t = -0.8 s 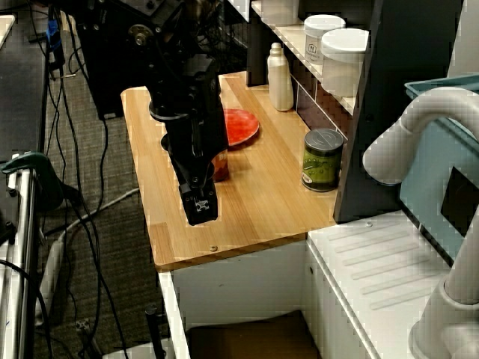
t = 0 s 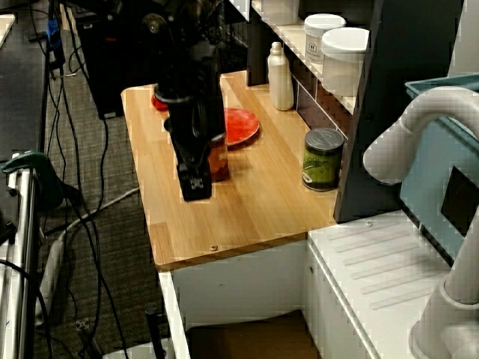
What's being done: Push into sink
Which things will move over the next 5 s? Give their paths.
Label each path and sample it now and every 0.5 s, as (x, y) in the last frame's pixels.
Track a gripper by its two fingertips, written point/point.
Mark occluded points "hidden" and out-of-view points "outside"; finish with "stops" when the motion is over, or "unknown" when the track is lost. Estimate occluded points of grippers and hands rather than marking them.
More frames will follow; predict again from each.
orange can of beans: (209, 151) (209, 151) (209, 151) (209, 151) (209, 151) (209, 151) (209, 151) (209, 151) (209, 151) (211, 157) (211, 163)
black robot gripper: (198, 199)/(197, 194) (175, 142)/(174, 137) (165, 86)/(165, 82) (187, 91)/(186, 87) (208, 96)/(206, 92) (209, 102)/(207, 98) (196, 114)/(194, 109) (194, 117)/(192, 113) (205, 122)/(202, 119) (218, 137)/(215, 133) (217, 138)/(215, 134)

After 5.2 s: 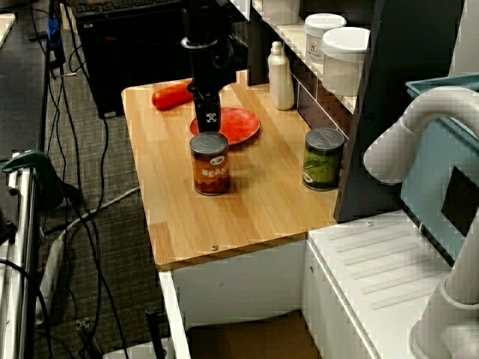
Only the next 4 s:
orange can of beans: (210, 164) (210, 165) (210, 166) (210, 167) (214, 174) (239, 230) (284, 322) (297, 340) (300, 343)
black robot gripper: (210, 131)/(209, 126) (205, 128)/(204, 124) (201, 126)/(199, 121) (198, 138)/(196, 134) (195, 162)/(192, 157) (191, 205)/(190, 199) (187, 214)/(186, 209) (186, 214)/(186, 209) (187, 223)/(186, 217)

